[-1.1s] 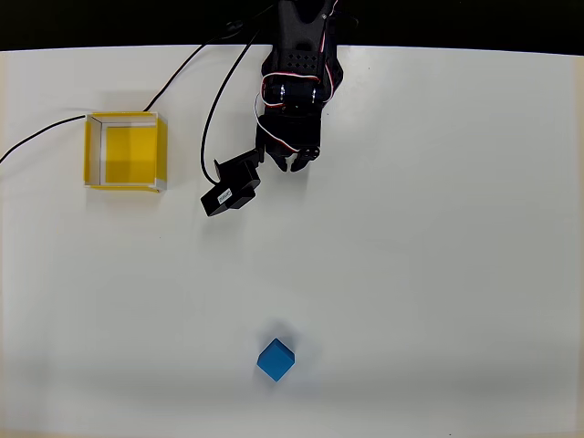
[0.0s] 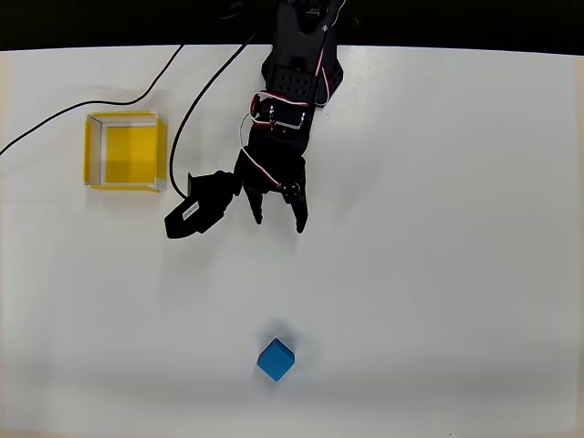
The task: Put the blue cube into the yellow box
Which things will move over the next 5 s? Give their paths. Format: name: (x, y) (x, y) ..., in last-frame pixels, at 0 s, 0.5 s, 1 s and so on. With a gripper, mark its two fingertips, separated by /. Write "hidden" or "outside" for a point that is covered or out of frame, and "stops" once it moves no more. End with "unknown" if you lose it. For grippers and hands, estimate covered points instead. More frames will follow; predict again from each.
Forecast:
blue cube: (276, 360) (276, 360) (276, 360) (276, 360) (276, 360) (273, 361) (270, 362) (261, 358) (223, 329) (152, 271) (92, 201)
gripper: (261, 225)/(292, 233) (220, 285)/(270, 306) (213, 329)/(273, 352) (230, 353)/(291, 370) (242, 366)/(302, 380) (250, 374)/(297, 383) (255, 379)/(290, 383) (245, 376)/(280, 380) (206, 348)/(243, 358) (117, 276)/(150, 302) (63, 196)/(84, 230)

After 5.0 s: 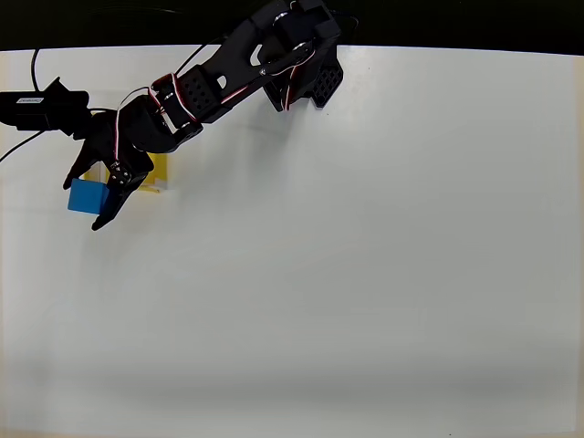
blue cube: (89, 196) (120, 165) (131, 150) (127, 138) (127, 136) (134, 144) stops
gripper: (63, 192)/(84, 226) (101, 160)/(121, 194) (110, 143)/(128, 176) (106, 126)/(121, 161) (101, 123)/(115, 158) (96, 123)/(110, 167) (94, 138)/(107, 168) (124, 179)/(124, 179) (218, 199)/(218, 199) (262, 171)/(262, 171) (278, 168)/(278, 168)

